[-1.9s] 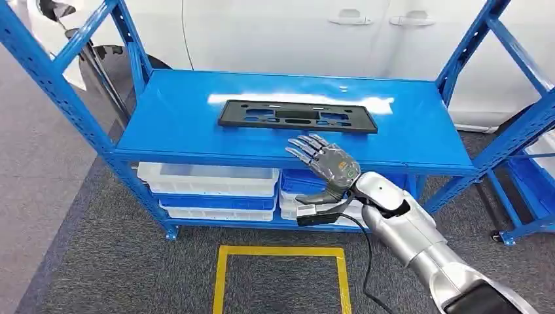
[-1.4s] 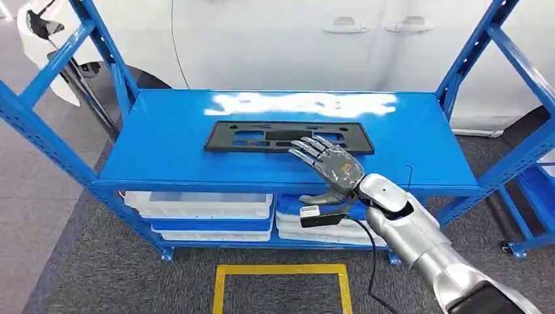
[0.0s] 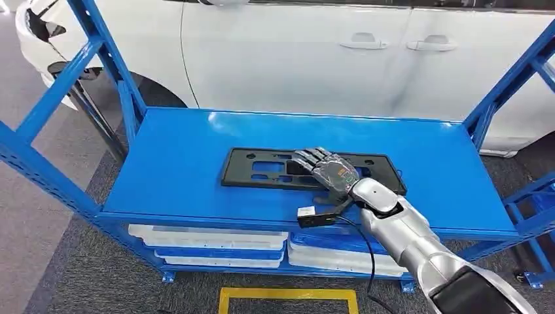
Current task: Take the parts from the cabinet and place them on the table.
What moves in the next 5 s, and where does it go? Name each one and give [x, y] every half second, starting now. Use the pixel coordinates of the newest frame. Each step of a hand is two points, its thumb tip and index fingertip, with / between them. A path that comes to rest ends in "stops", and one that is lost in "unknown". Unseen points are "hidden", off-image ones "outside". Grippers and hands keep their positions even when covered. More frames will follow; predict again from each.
black plastic license plate holder: [312, 171] [305, 157] [297, 144] [275, 101] [254, 65] [266, 102] [277, 140] [284, 156] [291, 167] [300, 169] [308, 158]
right robot hand: [313, 200]/[292, 157] [307, 179]/[292, 148] [301, 159]/[291, 140] [287, 116]/[280, 99] [278, 90]/[274, 66] [292, 147]/[297, 118] [306, 204]/[320, 171] [310, 226]/[326, 192] [311, 240]/[329, 205] [316, 245]/[335, 209] [320, 237]/[340, 202]

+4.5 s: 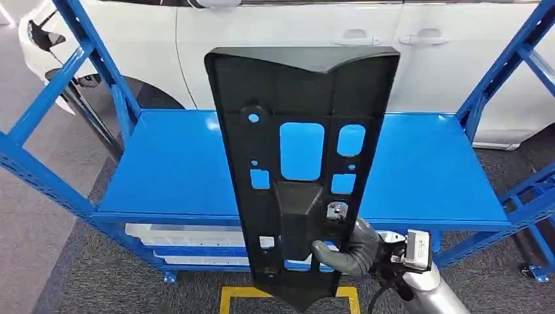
black plastic license plate holder: [300, 169] [308, 158] [310, 156] [313, 145] [312, 144] [307, 150] [306, 153] [306, 156] [308, 161] [310, 166] [322, 167]
right robot hand: [316, 245]/[335, 209] [320, 237]/[340, 202] [322, 235]/[341, 200] [323, 226]/[343, 191] [323, 223]/[343, 188] [319, 227]/[339, 192] [319, 228]/[339, 193] [319, 231]/[339, 197] [319, 236]/[340, 202] [319, 241]/[341, 207] [328, 243]/[350, 209]

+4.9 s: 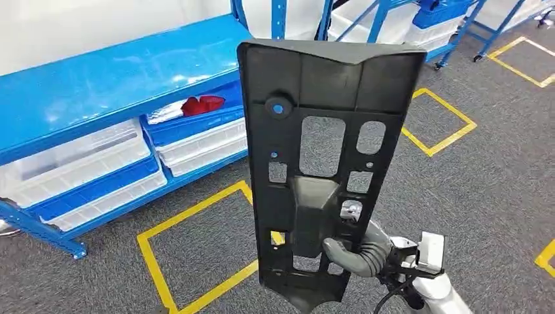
black plastic license plate holder: [321, 167] [325, 165] [332, 171] [338, 173] [348, 176] [353, 182] [351, 180] [350, 173] [349, 166] [351, 155] [358, 160]
right robot hand: [327, 243]/[349, 209] [333, 241]/[354, 207] [335, 245]/[356, 212] [338, 248]/[361, 215] [344, 252]/[368, 220] [345, 259]/[370, 227] [344, 259]/[369, 227] [343, 252]/[368, 220] [343, 245]/[367, 213] [344, 233]/[368, 203] [351, 237]/[376, 208]

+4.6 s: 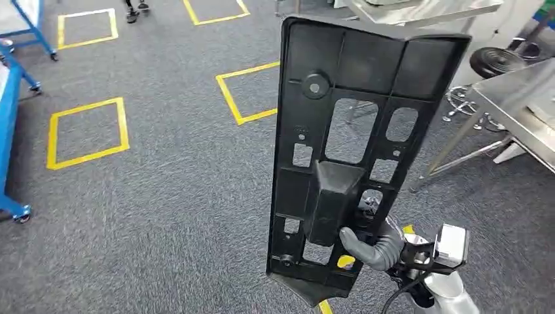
black plastic license plate holder: [351, 153] [360, 162] [369, 172] [371, 162] [374, 153] [376, 148] [378, 148] [383, 151] [388, 149] [390, 144] [389, 138]
right robot hand: [344, 231]/[369, 200] [353, 238]/[378, 210] [362, 245]/[387, 219] [359, 239]/[384, 215] [357, 232]/[382, 210] [357, 227]/[382, 206] [360, 227]/[385, 205] [364, 230]/[390, 207] [366, 230]/[393, 207] [367, 227]/[394, 203] [367, 223]/[395, 199]

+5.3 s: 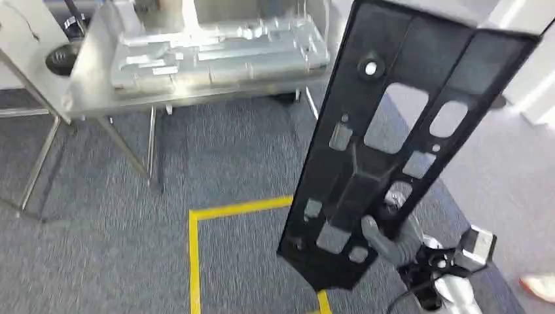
black plastic license plate holder: [388, 135] [396, 139] [404, 143] [400, 147] [388, 91] [319, 68] [273, 63] [261, 87] [253, 104] [255, 113] [262, 123]
right robot hand: [367, 220]/[395, 196] [369, 227]/[398, 204] [372, 233]/[401, 212] [375, 228]/[404, 206] [386, 159]/[412, 131] [333, 112]/[351, 82] [299, 91]/[308, 61] [291, 107]/[292, 84] [284, 121]/[280, 101] [283, 129]/[279, 110] [284, 137]/[280, 118]

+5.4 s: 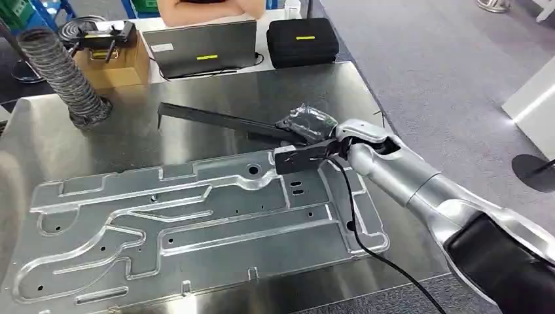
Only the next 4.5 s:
black plastic license plate holder: [267, 131] [260, 119] [260, 120] [274, 118] [290, 123] [297, 128] [298, 134] [298, 141] [304, 144] [300, 140]
right robot hand: [282, 143]/[277, 124] [277, 133]/[271, 112] [277, 132]/[269, 113] [288, 130]/[280, 113] [298, 136]/[291, 119] [302, 141]/[295, 124] [302, 143]/[293, 124] [298, 147]/[285, 119] [293, 154]/[273, 113] [293, 148]/[275, 108]

